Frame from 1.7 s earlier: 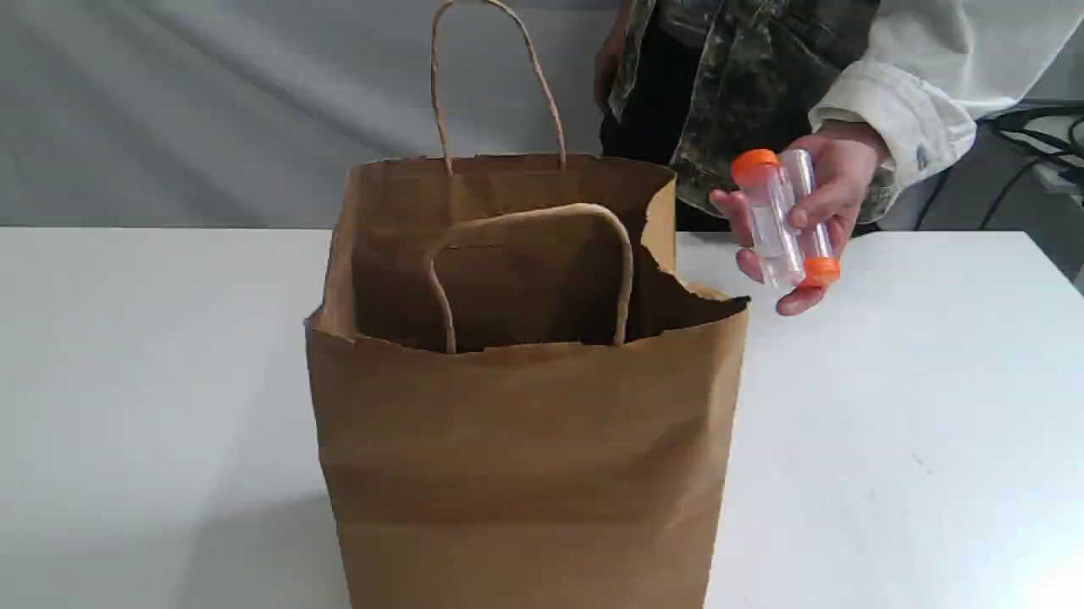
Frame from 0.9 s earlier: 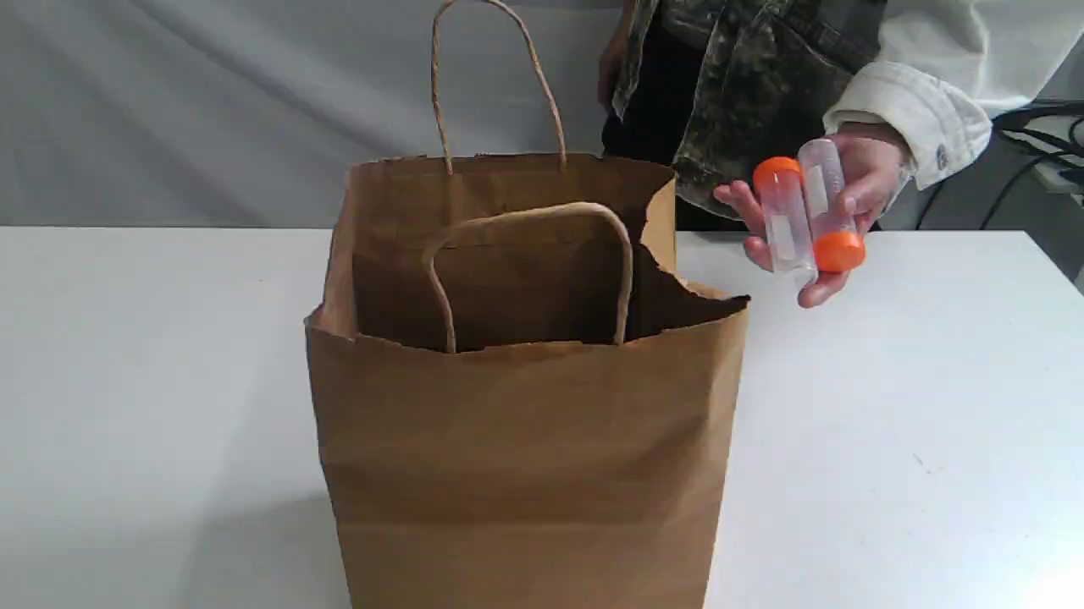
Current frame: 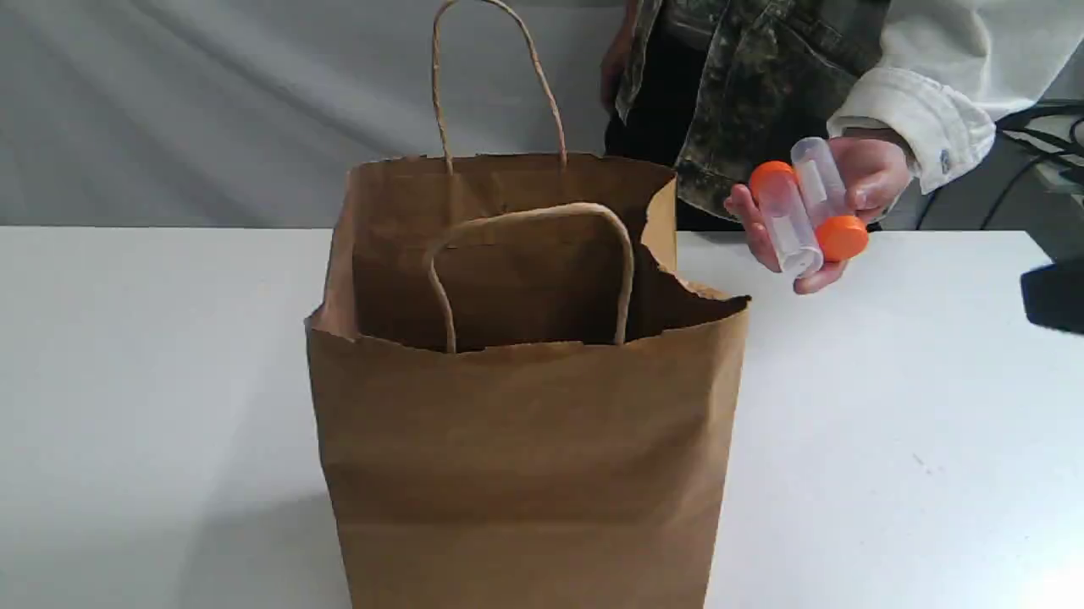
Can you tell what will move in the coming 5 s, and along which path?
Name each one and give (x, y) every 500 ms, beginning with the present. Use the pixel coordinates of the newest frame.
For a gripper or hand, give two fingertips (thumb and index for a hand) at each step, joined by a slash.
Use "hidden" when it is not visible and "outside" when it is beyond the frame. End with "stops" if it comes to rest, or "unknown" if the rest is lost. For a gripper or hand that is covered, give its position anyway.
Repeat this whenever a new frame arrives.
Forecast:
left gripper: outside outside outside outside outside outside outside (263, 189)/(312, 259) (389, 214)/(450, 327) (448, 222)/(508, 308) (470, 144)/(506, 193)
right gripper: (1023, 284)/(1028, 311) (884, 236)/(902, 264) (745, 188)/(775, 217) (606, 140)/(649, 169) (606, 156)/(627, 186) (608, 196)/(625, 215) (606, 194)/(623, 213) (606, 196)/(623, 213) (606, 196)/(623, 213) (606, 196)/(623, 213) (619, 205)/(635, 220)
hand on the right: (855, 200)/(728, 201) (860, 207)/(732, 205) (865, 214)/(736, 209) (871, 222)/(740, 213) (877, 222)/(744, 215) (879, 223)/(742, 217) (878, 224)/(742, 217) (878, 225)/(742, 217) stops

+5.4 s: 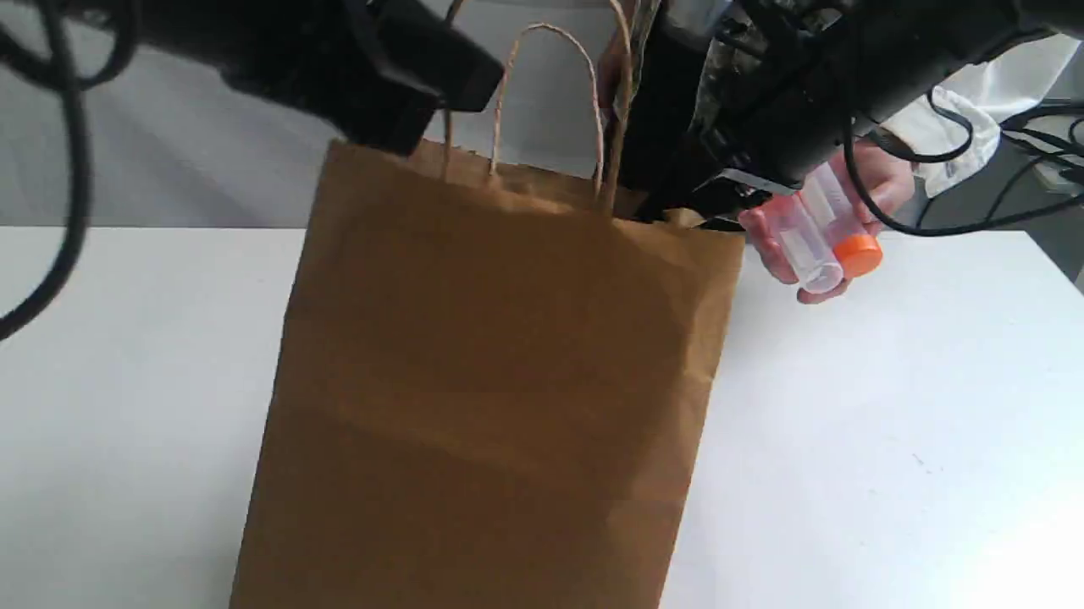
brown paper bag: (493, 406) (473, 381) (484, 384) (486, 387) (499, 392) (532, 357) (533, 328) (517, 337) stops
clear tube with orange cap: (798, 235) hidden (501, 71) hidden hidden hidden hidden hidden hidden hidden hidden
clear tube with orange cap: (835, 215) hidden (564, 83) hidden hidden hidden hidden hidden hidden hidden hidden
left gripper: (486, 71)/(498, 88) (600, 0)/(611, 7) (593, 0)/(603, 19) (589, 14)/(598, 32) (532, 57)/(532, 80) (480, 140)/(480, 160) (462, 212)/(463, 231) (460, 181)/(471, 205) (448, 119)/(490, 150) (339, 0)/(379, 20) outside
right gripper: (632, 213)/(647, 227) (681, 227)/(696, 239) (676, 228)/(691, 240) (672, 235)/(688, 247) (636, 195)/(649, 209) (601, 116)/(615, 130) (587, 95)/(601, 109) (578, 105)/(598, 122) (562, 81)/(593, 102) outside outside
hand on the right: (864, 215)/(742, 217) outside (591, 81)/(452, 47) (556, 129)/(476, 105) (571, 85)/(556, 100) outside outside outside outside outside (602, 127)/(623, 137)
hand on the left: (613, 95)/(606, 117) (613, 98)/(606, 118) outside outside outside outside (387, 91)/(383, 114) (376, 88)/(374, 112) (377, 82)/(374, 105) (382, 90)/(382, 110) (366, 85)/(371, 105)

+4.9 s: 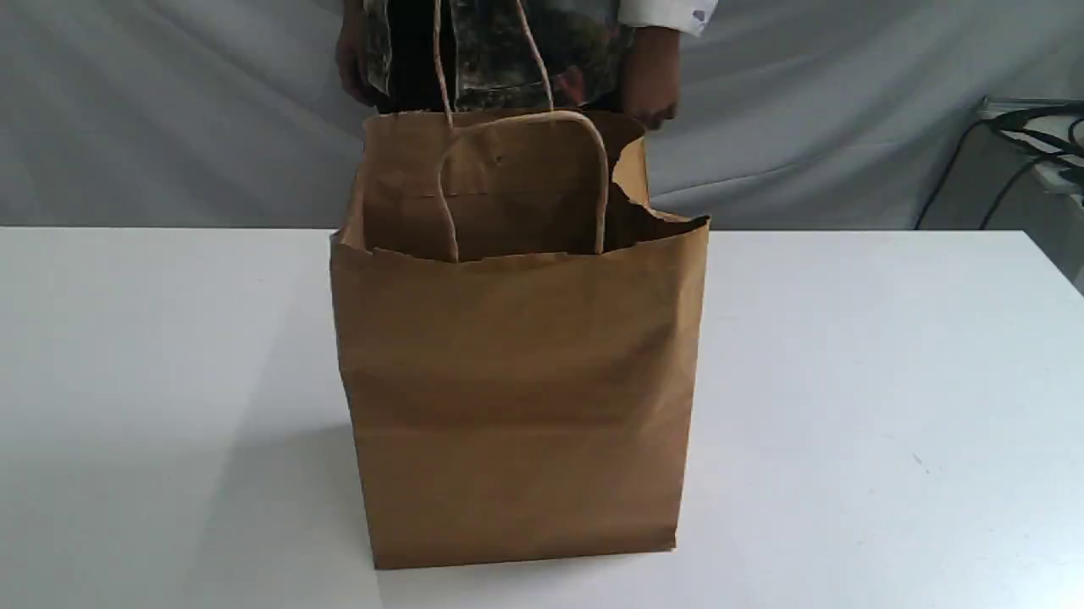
hand on the right: (630, 122)/(652, 129) (491, 149)/(506, 173) (389, 171)/(410, 195) (290, 160)/(311, 176) (314, 125)/(332, 140) (395, 102)/(414, 118) (455, 100)/(474, 112) (436, 72)/(452, 84) (407, 27)/(421, 61) outside outside
hand on the left: (366, 85)/(371, 105) outside outside (105, 113)/(102, 132) (86, 138)/(91, 156) (112, 152)/(120, 175) (153, 149)/(158, 175) (131, 155)/(138, 181) (119, 161)/(125, 187) (105, 153)/(110, 180) (106, 137)/(112, 161)

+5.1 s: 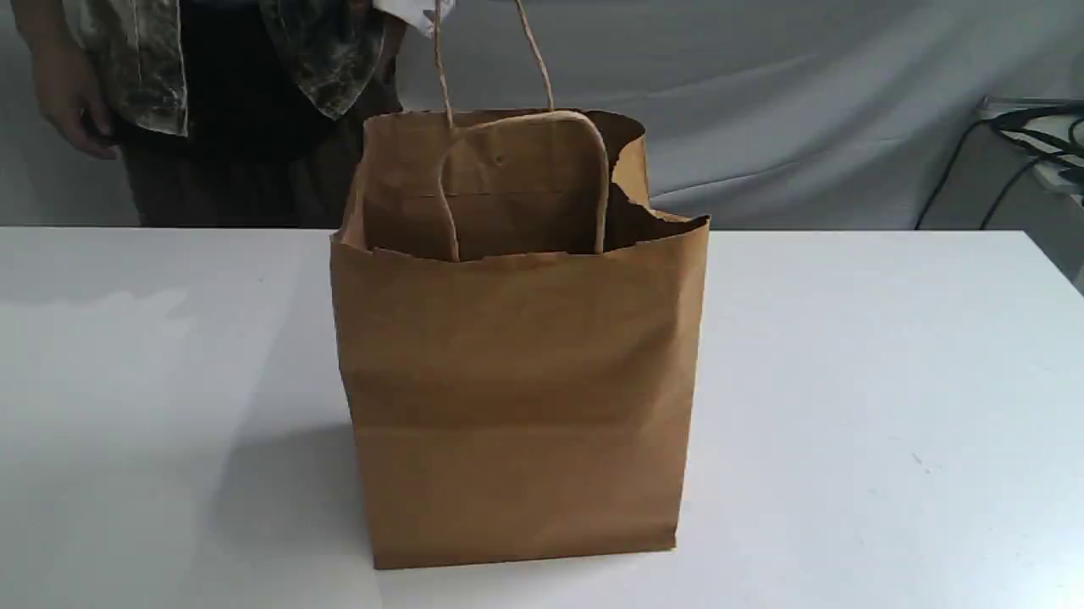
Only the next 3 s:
hand on the right: outside outside outside (450, 114)/(468, 133) (427, 108)/(447, 127) (413, 103)/(432, 124) (415, 101)/(435, 119)
hand on the left: (107, 134)/(113, 157) (102, 136)/(109, 161) (98, 139)/(104, 164) (94, 143)/(100, 169) (98, 153)/(103, 179) (105, 155)/(110, 182) (112, 157)/(118, 184)

